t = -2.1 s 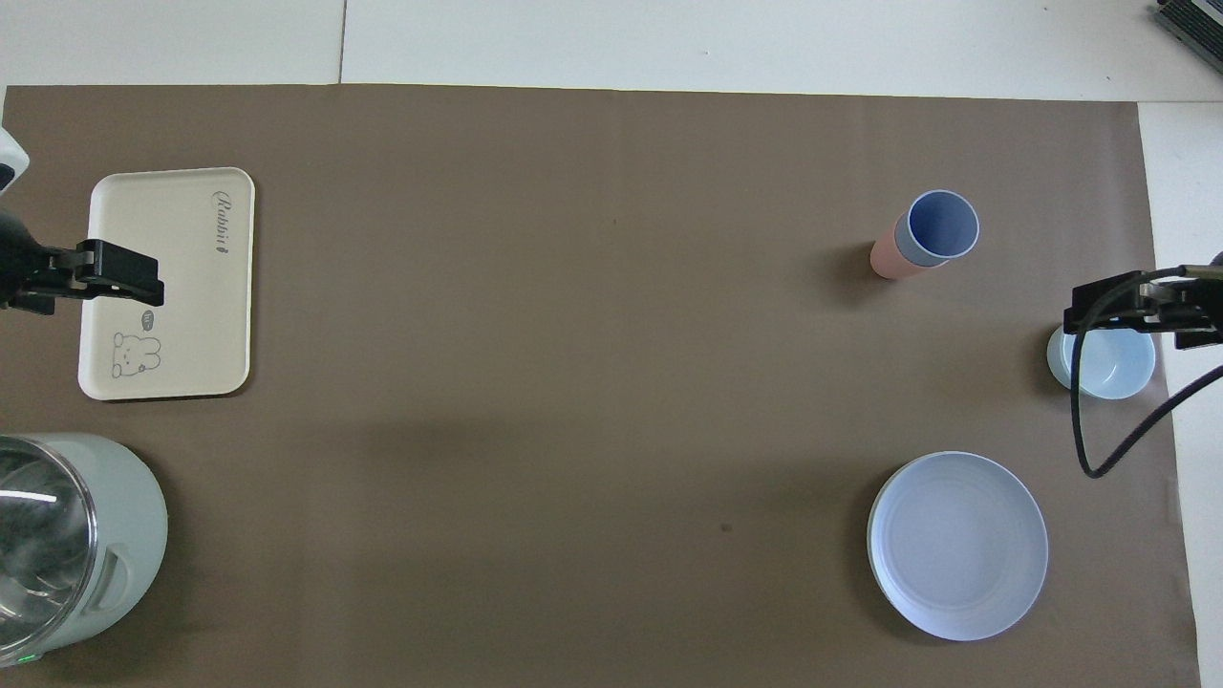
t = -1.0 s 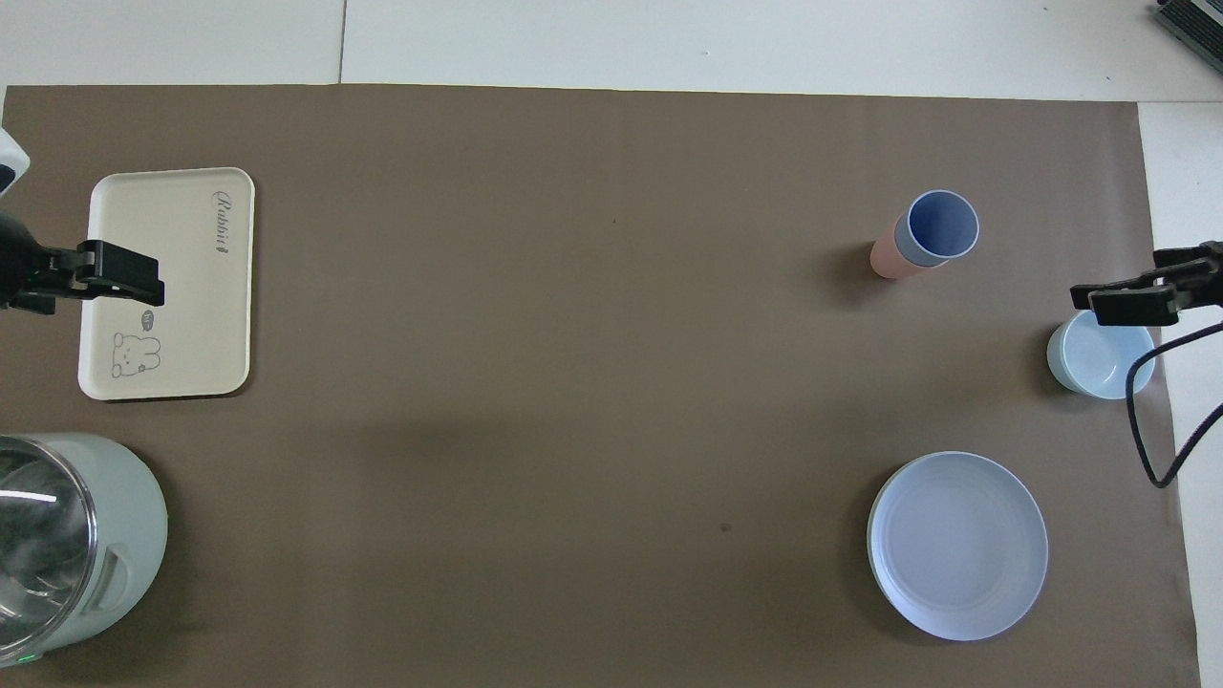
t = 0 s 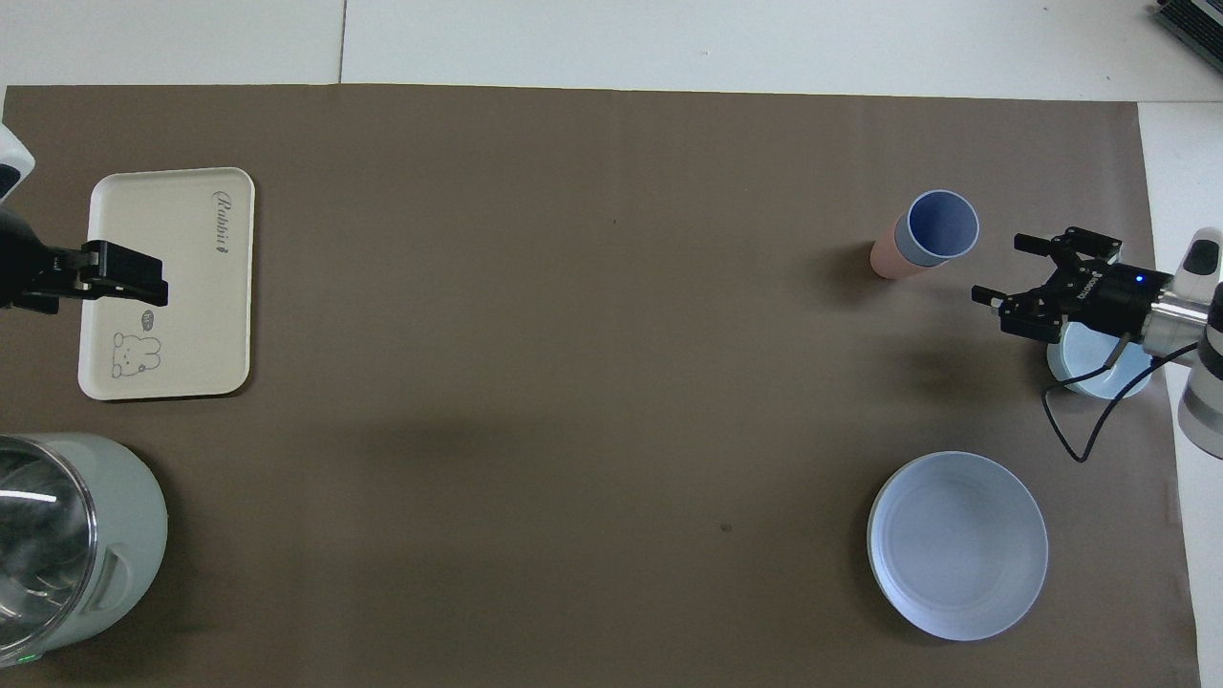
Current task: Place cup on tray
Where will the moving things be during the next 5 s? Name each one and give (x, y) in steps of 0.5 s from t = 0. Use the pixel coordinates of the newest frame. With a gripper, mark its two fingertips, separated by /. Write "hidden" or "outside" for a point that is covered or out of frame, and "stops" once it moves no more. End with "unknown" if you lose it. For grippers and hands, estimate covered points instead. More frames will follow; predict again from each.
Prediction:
blue cup: (931, 231) (929, 226) (923, 227) (917, 230) (911, 217) (907, 185) (864, 188) (792, 198) (766, 207) stops
pink cup: (913, 243) (912, 239) (906, 239) (901, 241) (898, 231) (896, 207) (863, 210) (803, 223) (784, 230) stops
robot's left gripper: (157, 293)/(53, 301) (165, 292)/(61, 299) (175, 293)/(72, 299) (175, 293)/(72, 299) (178, 293)/(75, 298) (250, 276)/(161, 289) (442, 204)/(374, 250) (648, 195)/(587, 240) (702, 188)/(654, 227) (751, 196)/(706, 233) (738, 227)/(732, 231)
robot's right gripper: (1013, 240)/(973, 288) (958, 226)/(920, 275) (927, 215)/(888, 262) (907, 215)/(870, 263) (910, 206)/(875, 248) (901, 176)/(858, 218) (876, 189)/(828, 233) (825, 200)/(770, 249) (823, 203)/(771, 260) stops

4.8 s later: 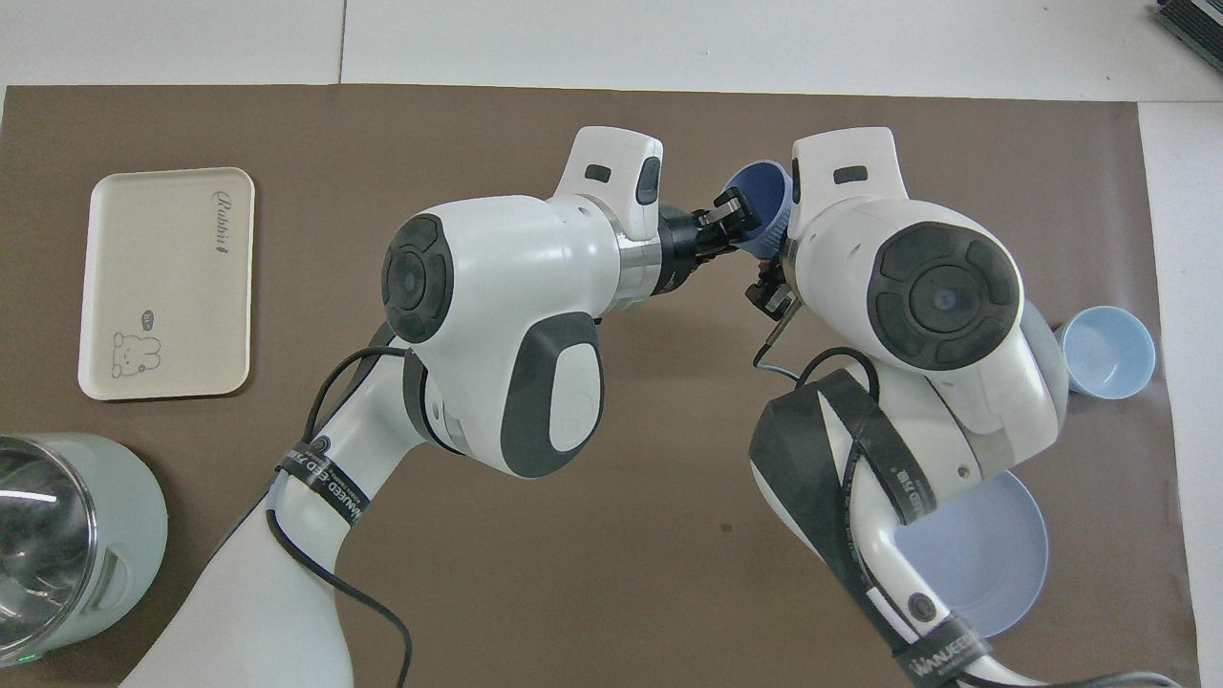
blue cup: (762, 210) (755, 216) (686, 170) (476, 150) (248, 155) (140, 206) (119, 232) stops
pink cup: (783, 233) (776, 235) (779, 237) (812, 204) (867, 169) (904, 158) (906, 157) (918, 158) (934, 168) (932, 197) (927, 219)
robot's left gripper: (746, 226)/(732, 236) (731, 230)/(725, 234) (657, 176)/(652, 181) (434, 133)/(428, 138) (187, 149)/(180, 151) (76, 213)/(69, 214) (81, 226)/(75, 227) (86, 238)/(80, 240) (83, 213)/(38, 225) (73, 225)/outside (155, 256)/(59, 242)
robot's right gripper: (822, 203)/(772, 263) (814, 211)/(764, 270) (816, 209)/(765, 268) (841, 179)/(785, 235) (888, 146)/(829, 188) (913, 141)/(859, 179) (913, 141)/(859, 179) (916, 140)/(863, 177) (949, 142)/(898, 183) (937, 175)/(894, 212) (940, 197)/(903, 237)

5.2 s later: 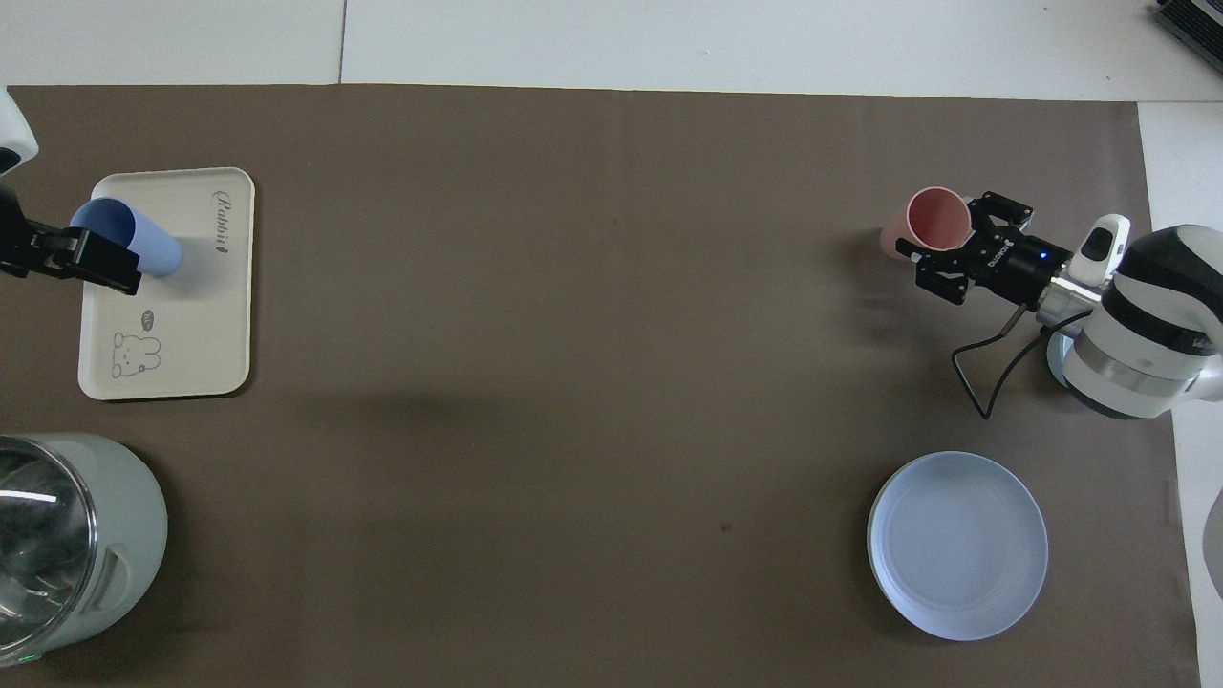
robot's left gripper: (125, 283)/(21, 268) (144, 279)/(36, 277) (164, 289)/(61, 291) (161, 312)/(58, 313) (155, 314)/(51, 316) (149, 313)/(43, 316) stops
robot's right gripper: (933, 199)/(896, 240) (930, 202)/(886, 248) (941, 178)/(882, 218) (954, 189)/(890, 235) (1009, 164)/(946, 224) (1072, 234)/(988, 262) (1191, 324)/(1083, 317) (1208, 331)/(1099, 321) (1205, 330)/(1097, 321) (1189, 337)/(1081, 331) (1189, 339)/(1080, 333)

